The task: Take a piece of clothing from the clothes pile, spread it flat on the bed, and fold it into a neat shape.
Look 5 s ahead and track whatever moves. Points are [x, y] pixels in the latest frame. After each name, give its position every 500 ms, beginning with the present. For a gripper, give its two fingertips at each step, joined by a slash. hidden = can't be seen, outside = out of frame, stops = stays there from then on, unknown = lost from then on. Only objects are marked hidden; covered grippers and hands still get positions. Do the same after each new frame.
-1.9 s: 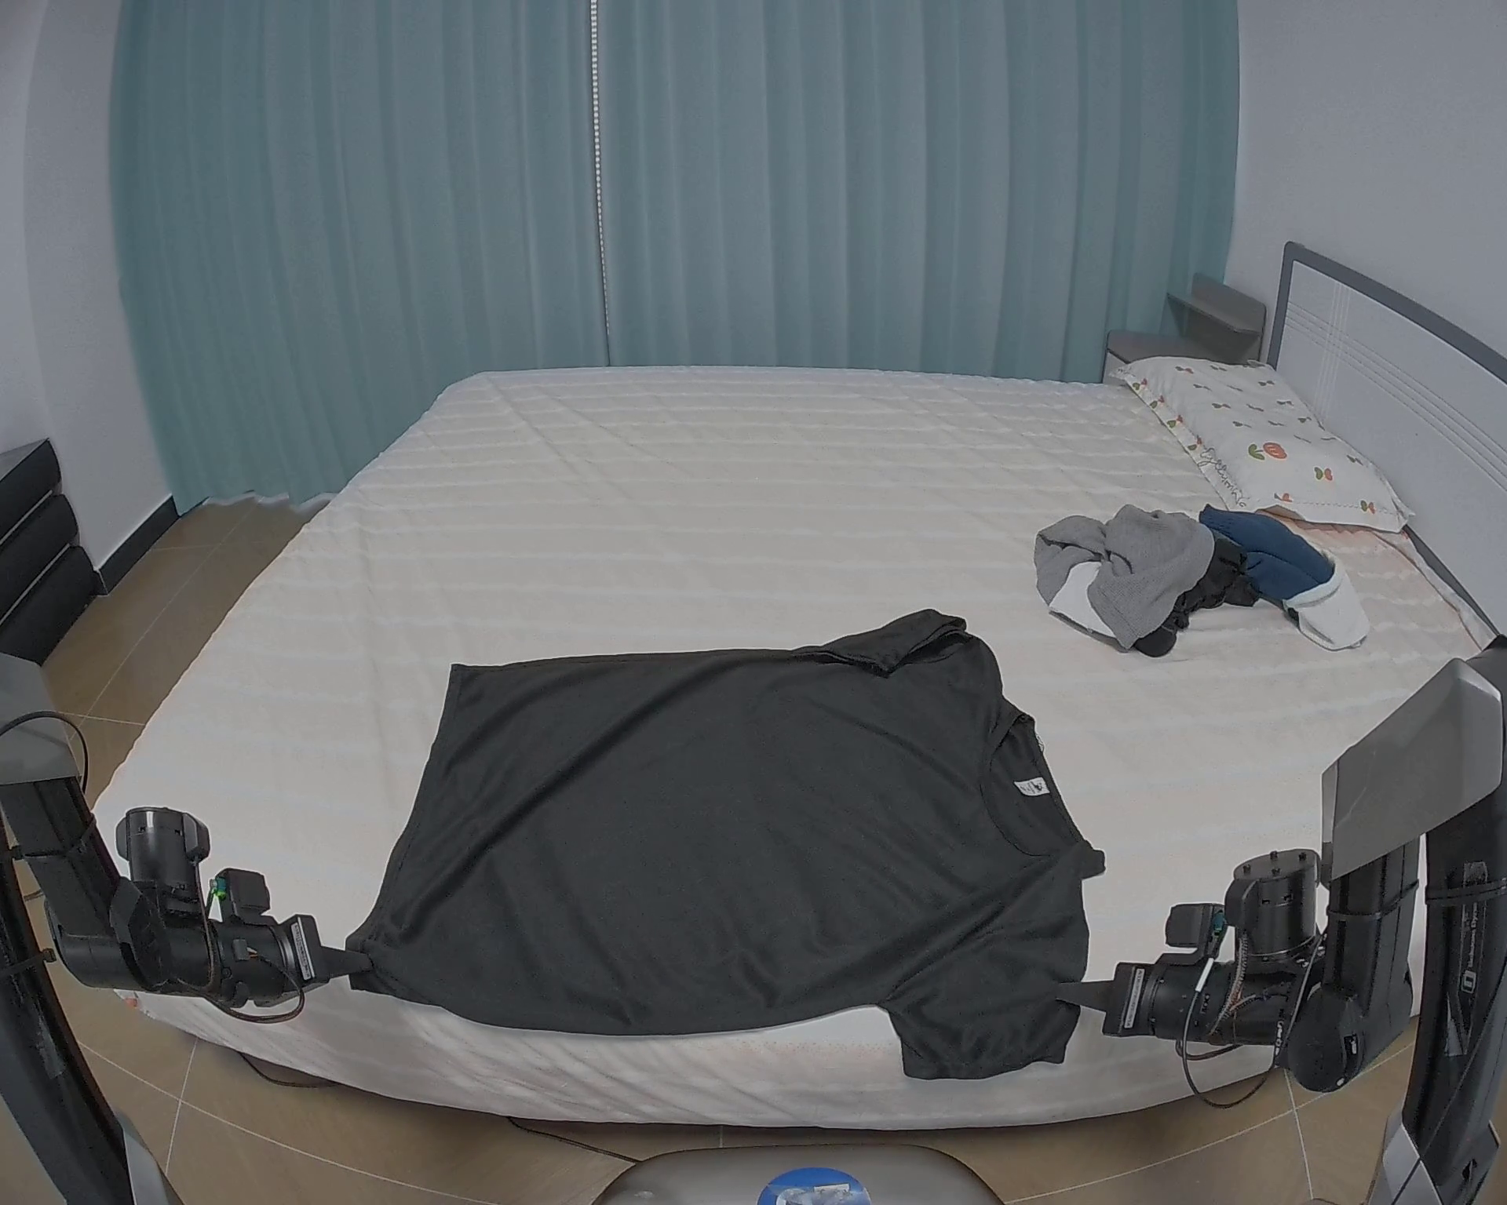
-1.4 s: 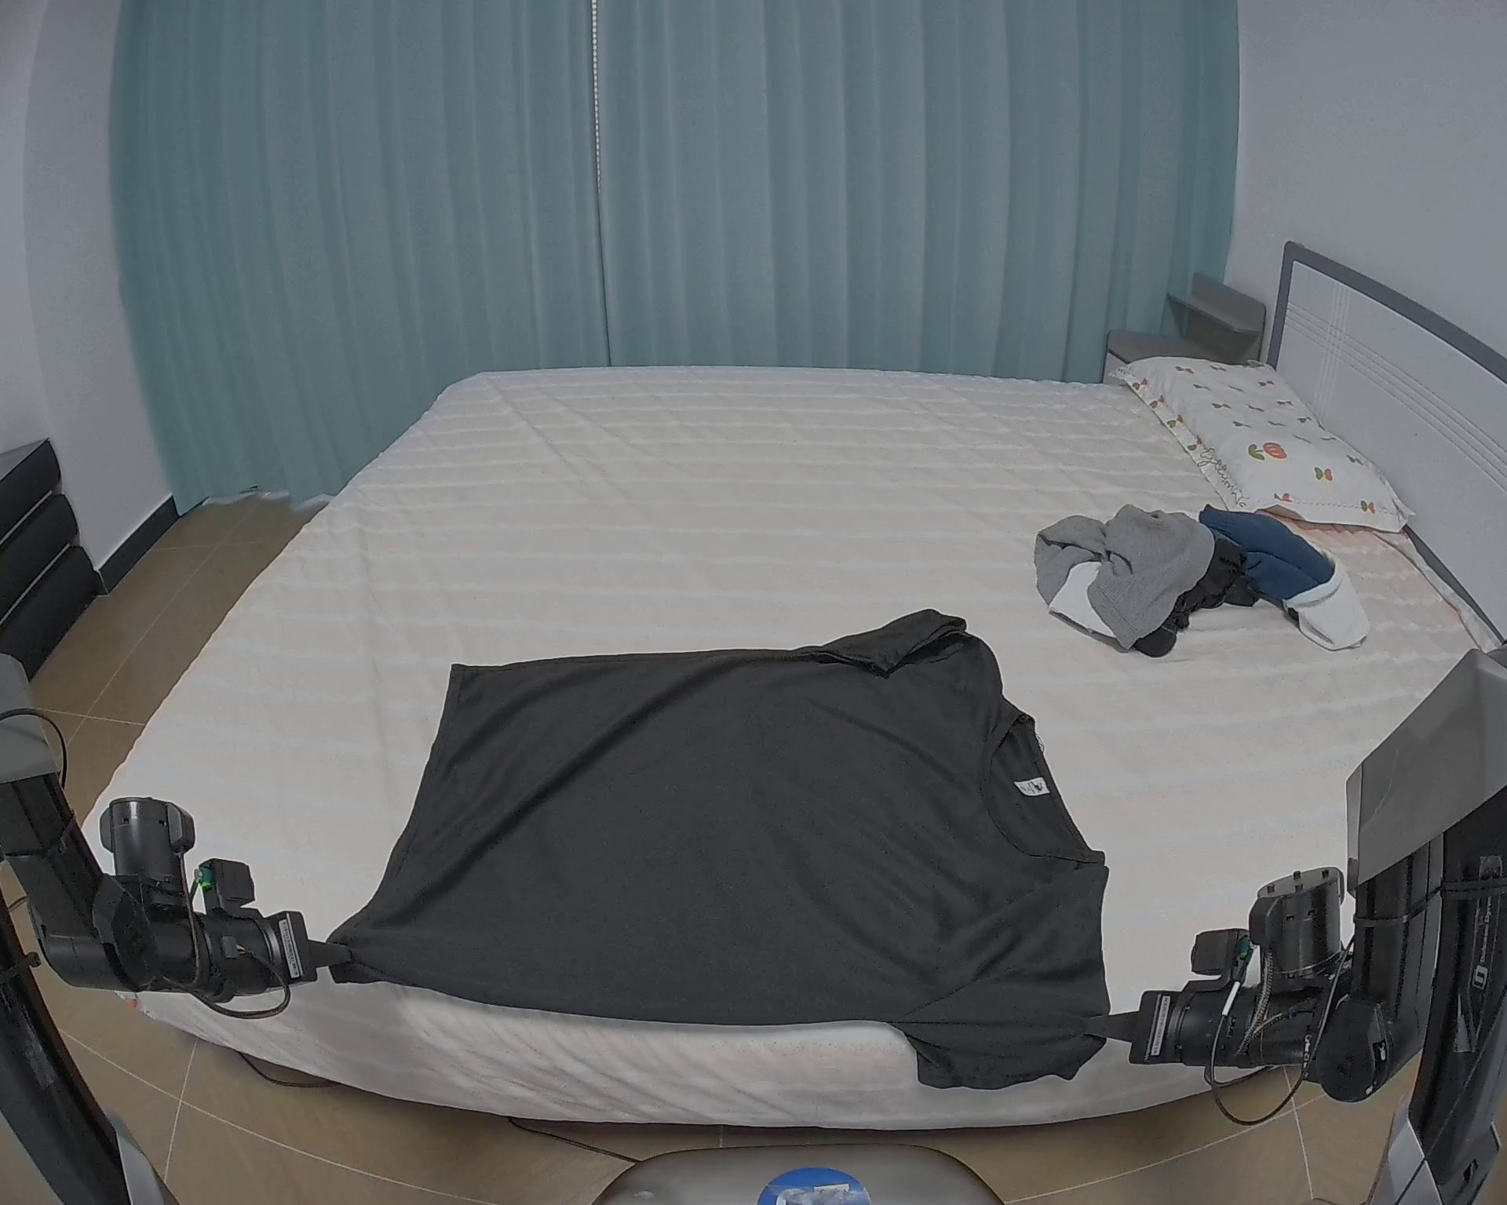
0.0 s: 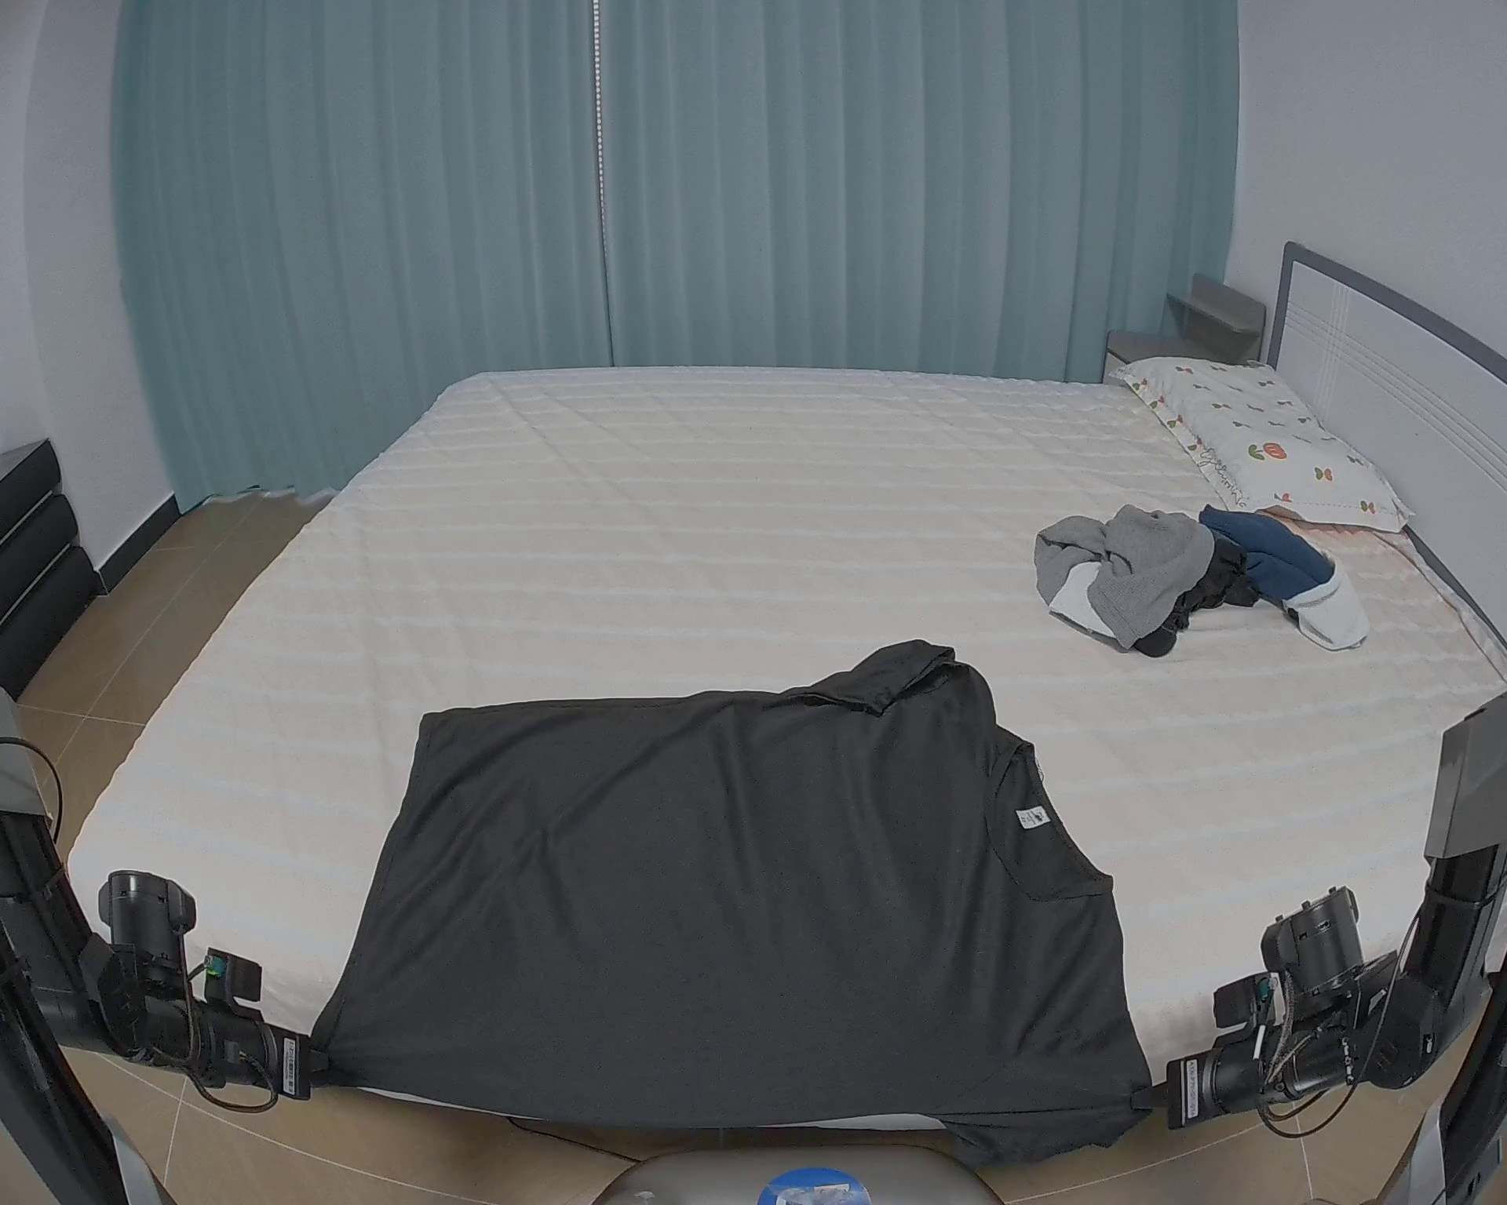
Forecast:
black T-shirt: [742, 913] [748, 880] [747, 847] [750, 840] [749, 838] [746, 833] [746, 833] [746, 839] [746, 846] [746, 855] [746, 868]
robot's left gripper: [318, 1059]/[323, 1061] [311, 1006]/[315, 1007] [326, 891]/[330, 889] [325, 859]/[328, 856] [326, 864]/[330, 861] [355, 840]/[359, 837] [386, 845]/[389, 841] [372, 874]/[421, 811] [346, 877]/[391, 796] [353, 890]/[398, 806] [400, 909]/[460, 834]
robot's right gripper: [1142, 1091]/[1147, 1090] [1144, 1016]/[1149, 1016] [1133, 886]/[1137, 887] [1140, 868]/[1144, 869] [1141, 885]/[1146, 885] [1096, 844]/[1100, 846] [1076, 837]/[1080, 839] [1043, 819]/[1105, 850] [1100, 800]/[1139, 867] [1096, 827]/[1127, 898] [1088, 837]/[1117, 911]

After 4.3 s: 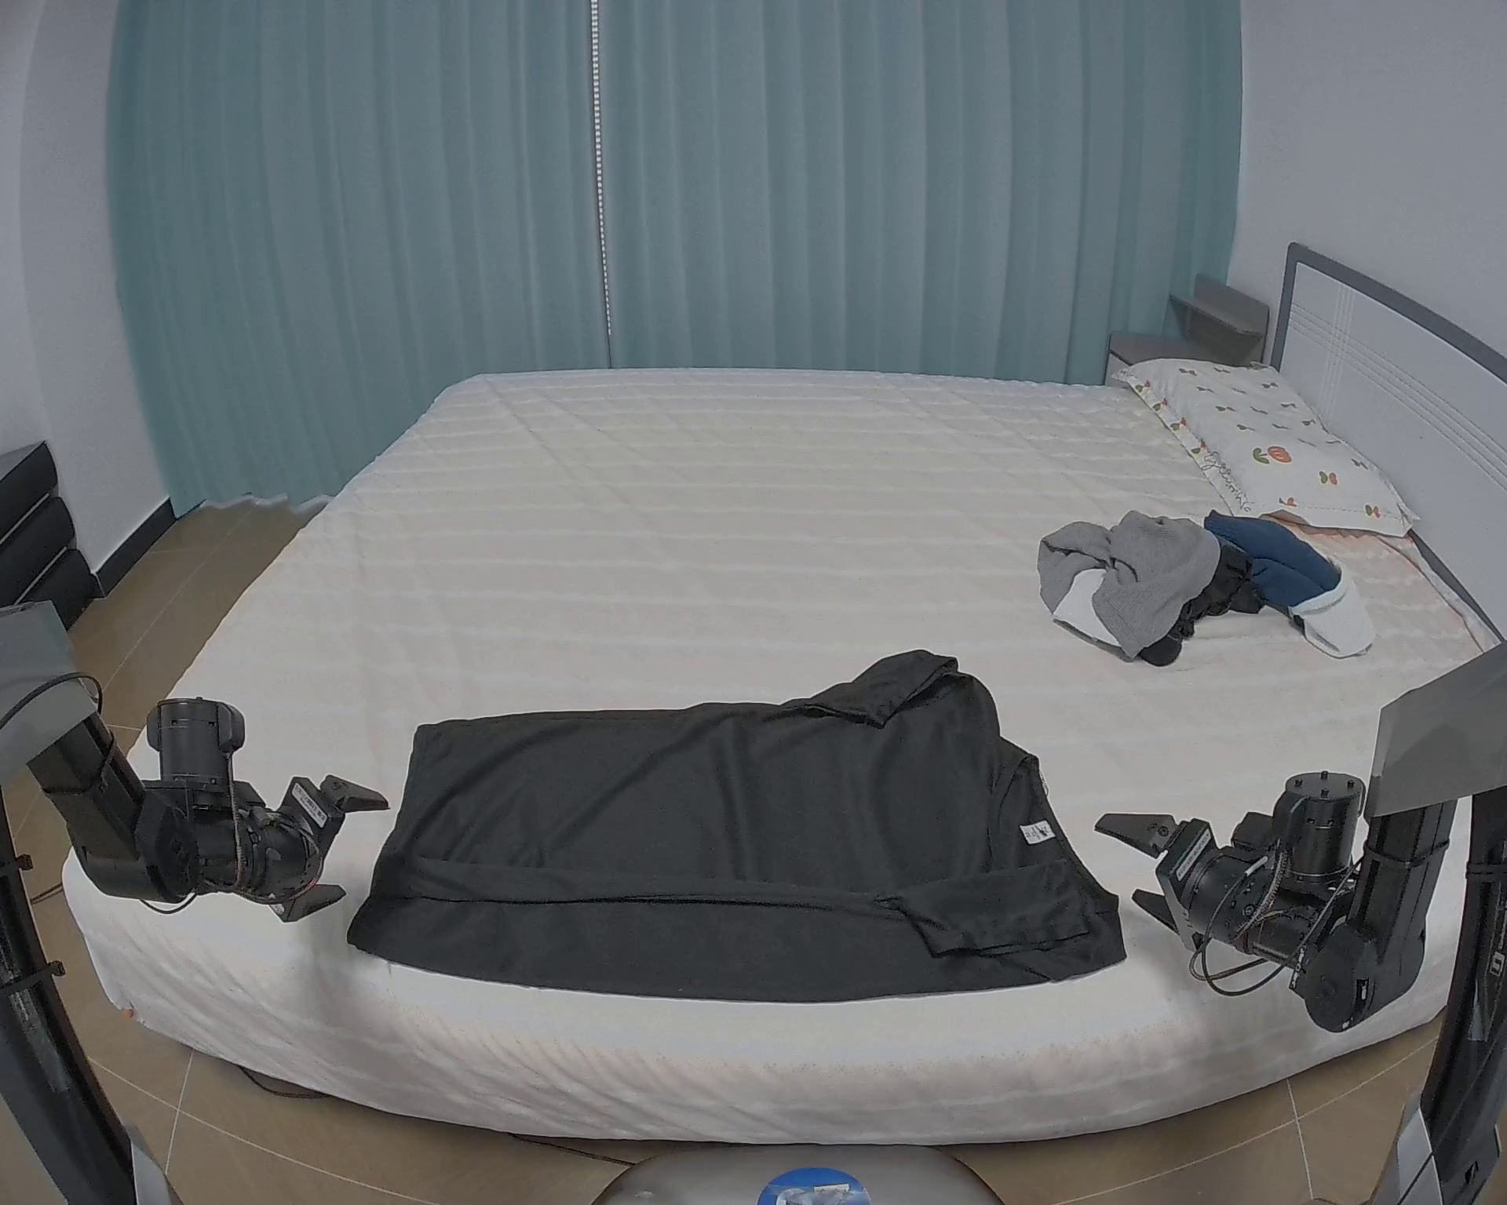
black T-shirt: [746, 850] [746, 863] [746, 868] [746, 868] [754, 868] [767, 868] [779, 868] [794, 880] stops
robot's left gripper: [342, 889]/[384, 805] [389, 901]/[443, 821] [406, 914]/[476, 851] [399, 848]/[450, 770] [378, 833]/[418, 749] [367, 854]/[403, 766] [366, 864]/[403, 776] [368, 868]/[405, 781] stops
robot's right gripper: [1106, 813]/[1139, 884] [1091, 834]/[1120, 908] [1082, 844]/[1113, 916] [1076, 854]/[1111, 923] [1076, 856]/[1110, 925] [1076, 856]/[1111, 925] [1085, 829]/[1119, 900] [1066, 832]/[1111, 901] [1041, 881]/[1095, 945] [1034, 893]/[1091, 955] [1038, 912]/[1101, 973]

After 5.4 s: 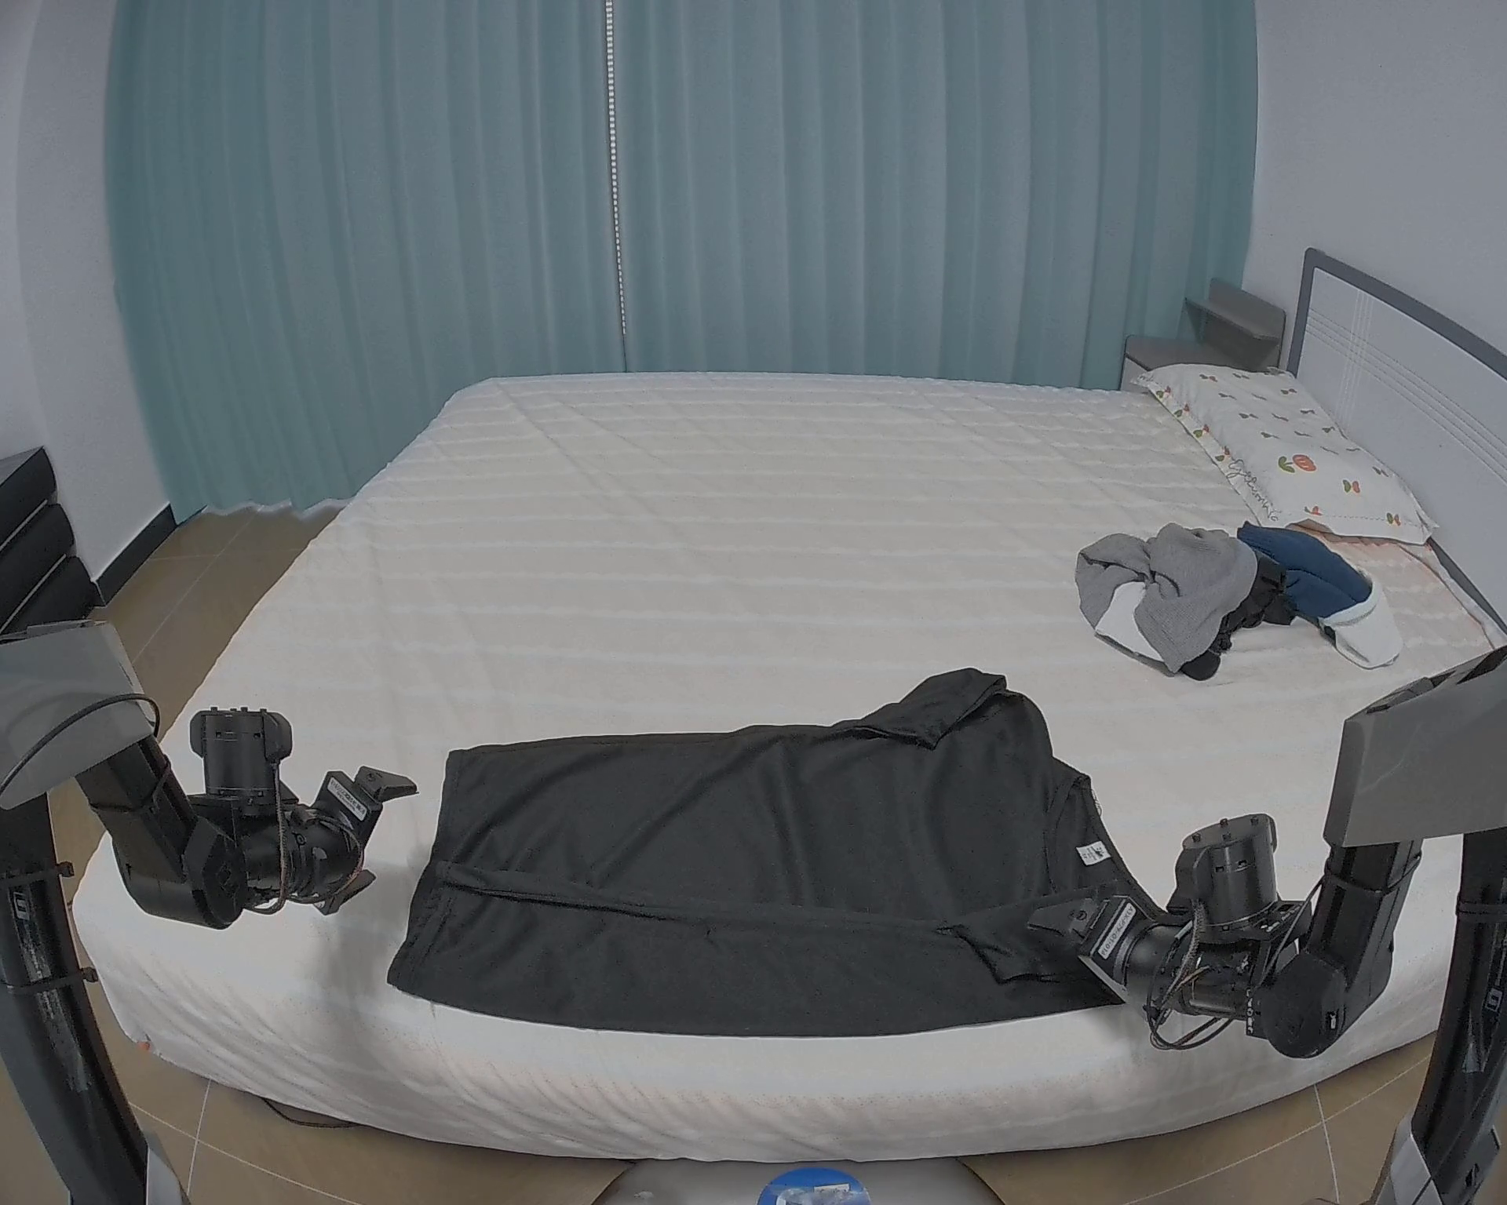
black T-shirt: [794, 880] [794, 880] [794, 880] [794, 880] [794, 880] [794, 880] [794, 880] [795, 888] [798, 918] stops
robot's left gripper: [371, 874]/[411, 790] [371, 874]/[411, 790] [371, 874]/[411, 790] [371, 874]/[411, 790] [371, 873]/[411, 789] [371, 874]/[411, 790] [371, 873]/[411, 789] [370, 877]/[411, 794] [408, 899]/[459, 819] [445, 938]/[511, 869] [426, 919]/[498, 853]
robot's right gripper: [1038, 909]/[1101, 970] [1074, 929]/[1078, 933] [1080, 923]/[1084, 926] [1043, 939]/[1121, 982] [1059, 878]/[1132, 930] [1035, 890]/[1102, 942] [1062, 882]/[1125, 934] [1084, 837]/[1134, 900] [1080, 845]/[1129, 907] [1075, 853]/[1126, 914] [1074, 857]/[1125, 918]

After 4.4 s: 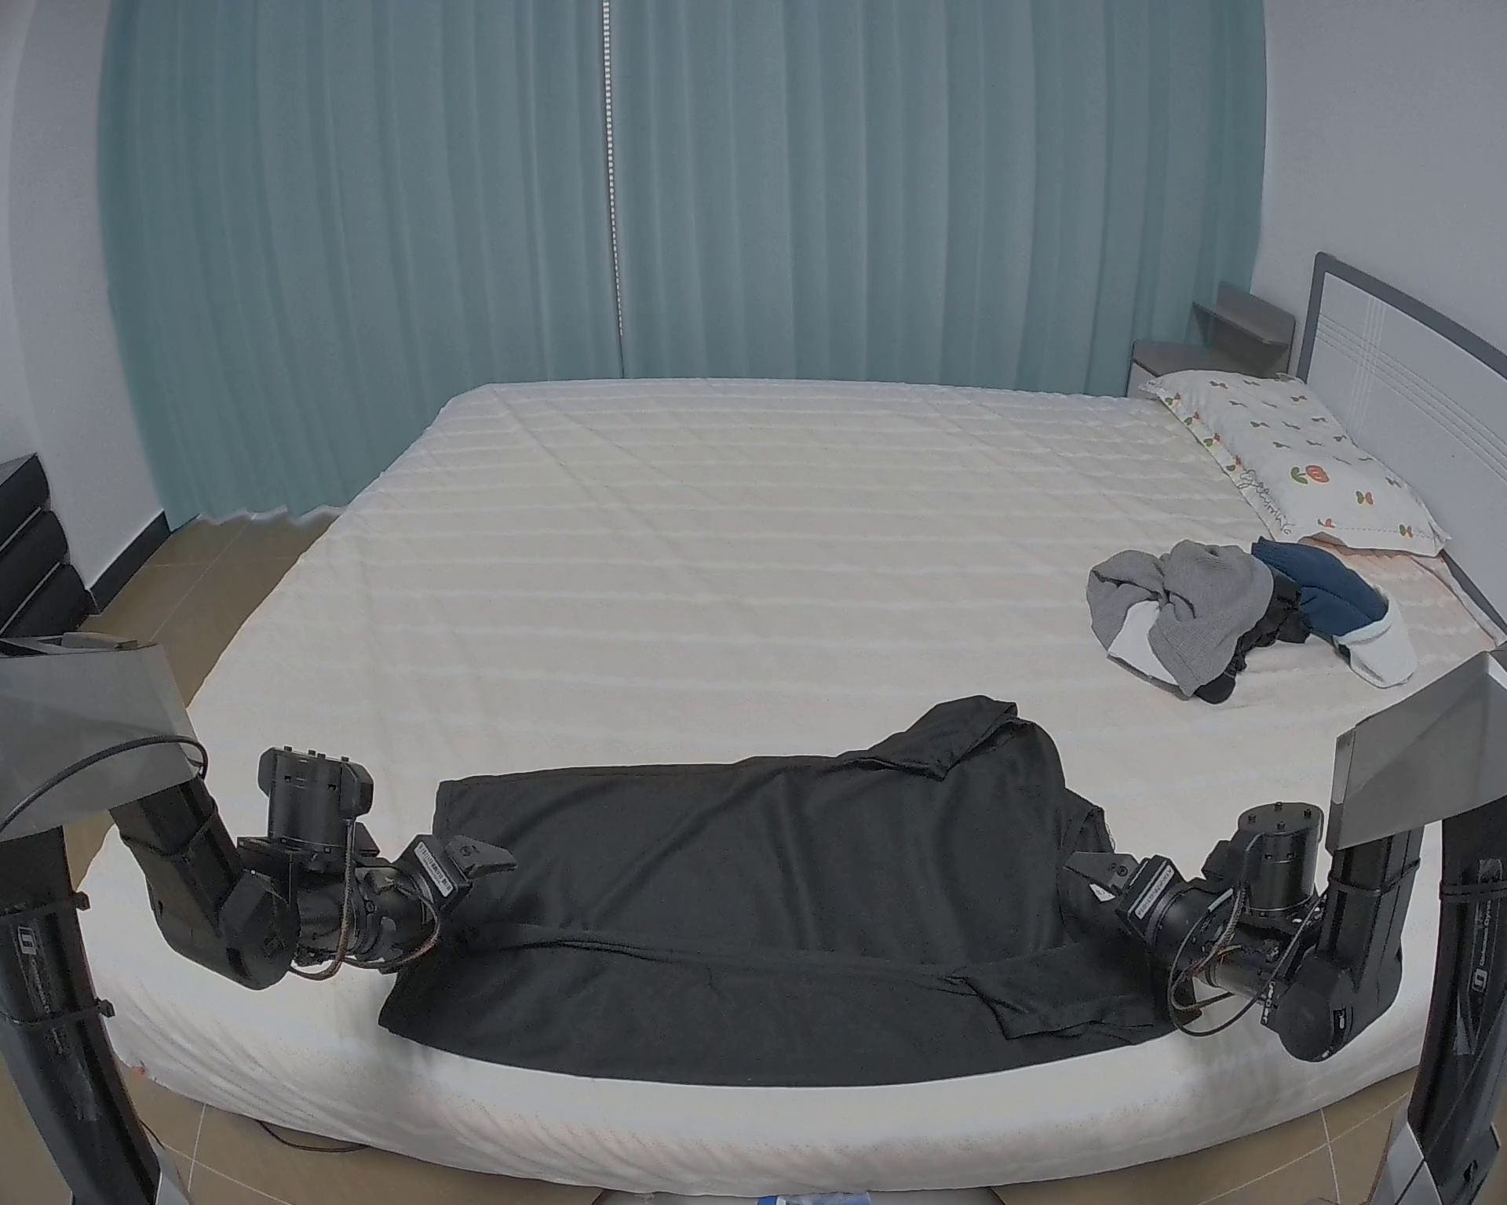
robot's left gripper: [443, 932]/[508, 862] [429, 925]/[502, 860] [457, 957]/[535, 897] [441, 883]/[501, 809] [403, 860]/[456, 783] [419, 901]/[488, 852] [419, 903]/[490, 857] [441, 897]/[445, 895] [415, 877]/[419, 874] [398, 884]/[402, 881] [402, 890]/[406, 887]
robot's right gripper: [1076, 852]/[1126, 913] [1074, 857]/[1125, 918] [1073, 858]/[1124, 919] [1072, 858]/[1123, 919] [1074, 855]/[1125, 916] [1074, 858]/[1125, 919] [1074, 858]/[1125, 919] [1079, 847]/[1130, 909] [1076, 830]/[1139, 875] [1073, 884]/[1140, 912] [1077, 888]/[1137, 916]

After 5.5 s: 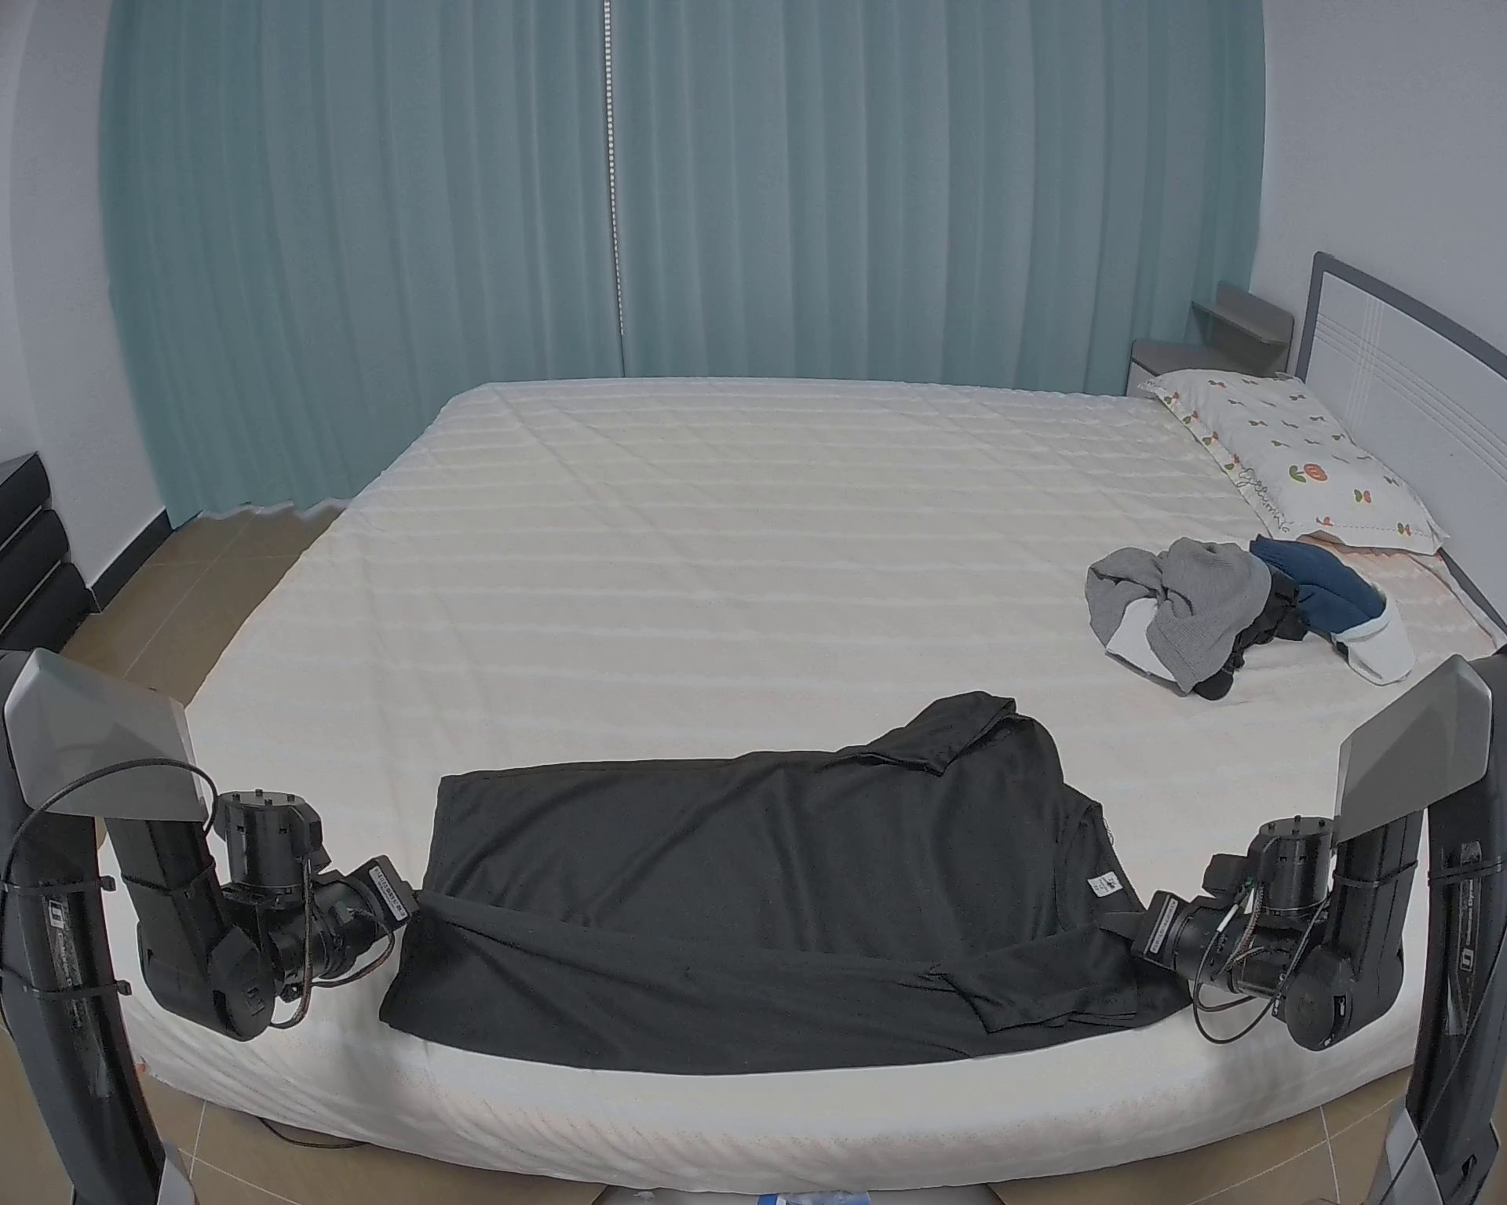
black T-shirt: [796, 908] [795, 907] [794, 905] [794, 904] [794, 904] [782, 907] [767, 919] stops
robot's left gripper: [403, 892]/[407, 889] [404, 896]/[408, 893] [405, 897]/[409, 894] [392, 918]/[431, 894] [381, 935]/[450, 885] [385, 936]/[456, 886] [369, 901]/[437, 847] [367, 857]/[432, 801] [384, 798]/[445, 745] [410, 794]/[469, 750] [412, 800]/[472, 757]
robot's right gripper: [1109, 910]/[1112, 911] [1127, 855]/[1130, 857] [1132, 833]/[1135, 835] [1111, 847]/[1129, 859] [1103, 812]/[1140, 874] [1105, 810]/[1141, 873] [1103, 812]/[1140, 875] [1092, 823]/[1130, 885] [1085, 832]/[1123, 893] stops

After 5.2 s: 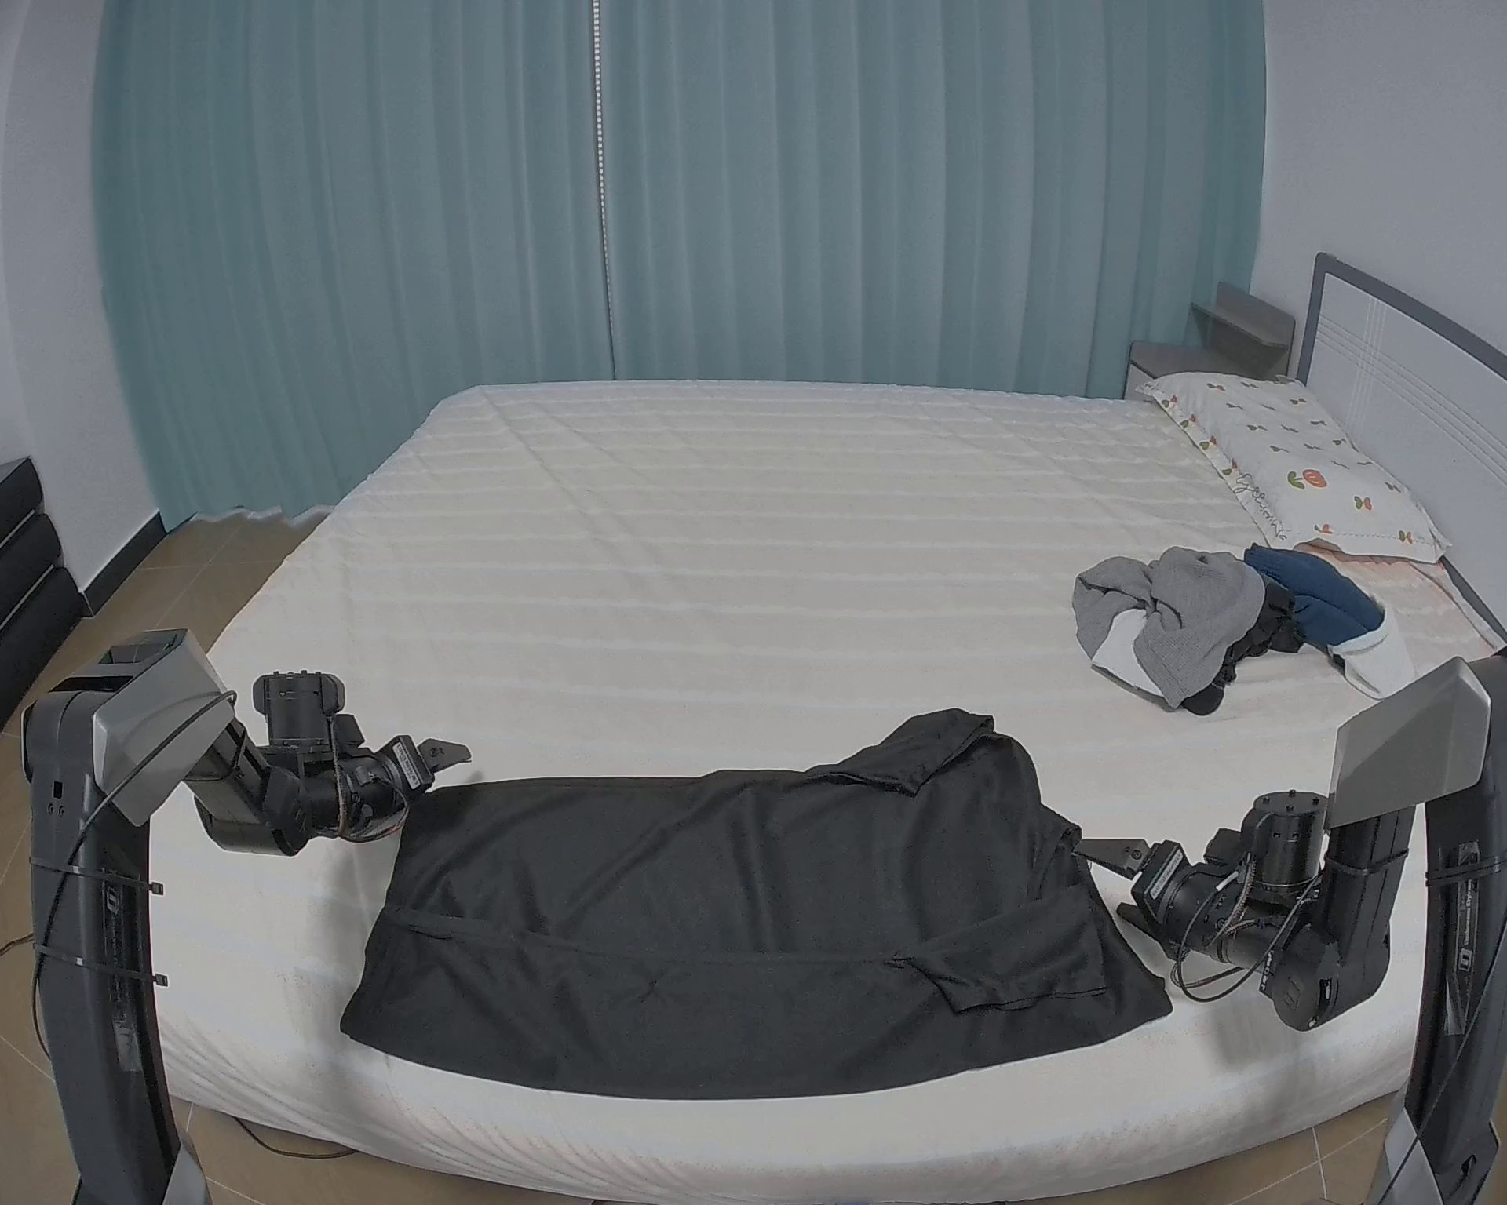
robot's left gripper: [403, 800]/[464, 757] [417, 793]/[445, 773] [403, 764]/[408, 761] [404, 761]/[408, 757] [403, 767]/[408, 764] [403, 767]/[407, 763] [402, 765]/[405, 761] [386, 743]/[391, 739] [383, 735]/[387, 731] [372, 756]/[376, 753] [371, 792]/[376, 792]
robot's right gripper: [1083, 838]/[1121, 899] [1082, 839]/[1121, 900] [1072, 799]/[1117, 853] [988, 746]/[1055, 789] [976, 695]/[1051, 723] [977, 708]/[1043, 733] [1019, 727]/[1023, 729] [1047, 691]/[1051, 693] [1052, 691]/[1056, 693] [1054, 725]/[1057, 727] [1066, 767]/[1070, 769]

